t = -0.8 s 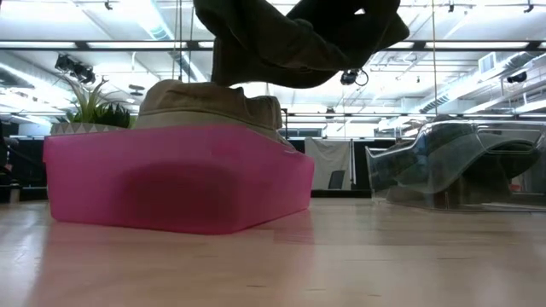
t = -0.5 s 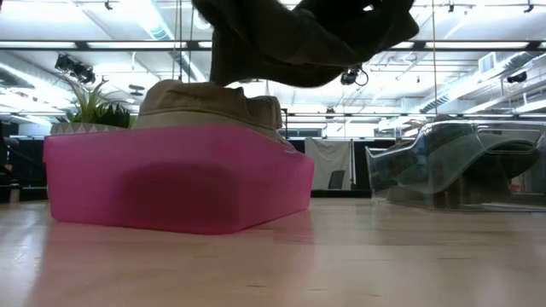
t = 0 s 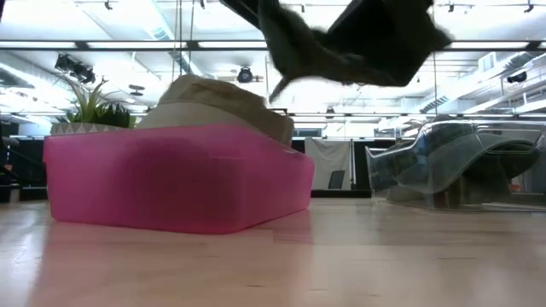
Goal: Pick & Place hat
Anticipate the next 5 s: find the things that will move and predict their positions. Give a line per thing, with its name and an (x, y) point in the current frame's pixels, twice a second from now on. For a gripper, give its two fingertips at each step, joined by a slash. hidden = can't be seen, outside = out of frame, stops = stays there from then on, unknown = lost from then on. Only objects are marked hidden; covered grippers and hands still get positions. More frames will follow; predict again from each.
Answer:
dark green hat: (352, 44) (435, 23) (482, 117) (486, 134) (488, 133) (485, 135) (470, 137) (460, 140) (451, 142) (447, 143) (451, 140)
clear plastic bin: (465, 167) (465, 167) (465, 167) (465, 167) (465, 167) (460, 167) (438, 166) (429, 166) (419, 166) stops
dark grey cap: (450, 160) (450, 160) (450, 165) (450, 165) (450, 165) (446, 165) (425, 166) (416, 168) (408, 170) stops
robot's left gripper: (274, 33)/(279, 29) (273, 36)/(280, 31) (273, 37)/(280, 32) (273, 37)/(280, 32) (273, 37)/(280, 32) (273, 37)/(280, 32) (273, 38)/(280, 32) (273, 38)/(280, 32) (272, 38)/(280, 32) (272, 38)/(280, 32) outside
robot's right gripper: (328, 38)/(328, 38) (400, 16)/(400, 16) (447, 102)/(447, 102) (456, 118)/(450, 111) (429, 67)/(435, 61) (493, 135)/(493, 134) (449, 135)/(449, 135) (419, 129)/(419, 129) (392, 100)/(392, 100) (394, 153)/(394, 153) (380, 45)/(380, 46)

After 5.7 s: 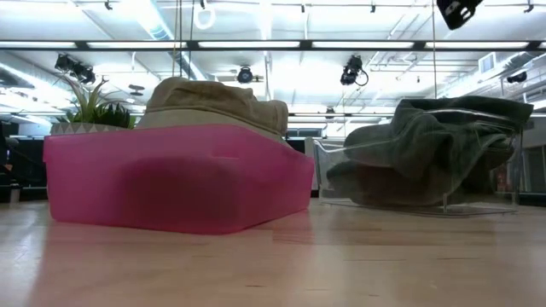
robot's left gripper: outside outside (144, 9)/(140, 5) (123, 25)/(119, 22) (120, 39)/(115, 37) (112, 42)/(106, 40) (112, 57)/(106, 55) stops
robot's right gripper: outside outside (452, 26)/(451, 26) (449, 34)/(448, 34) (443, 61)/(443, 62) stops

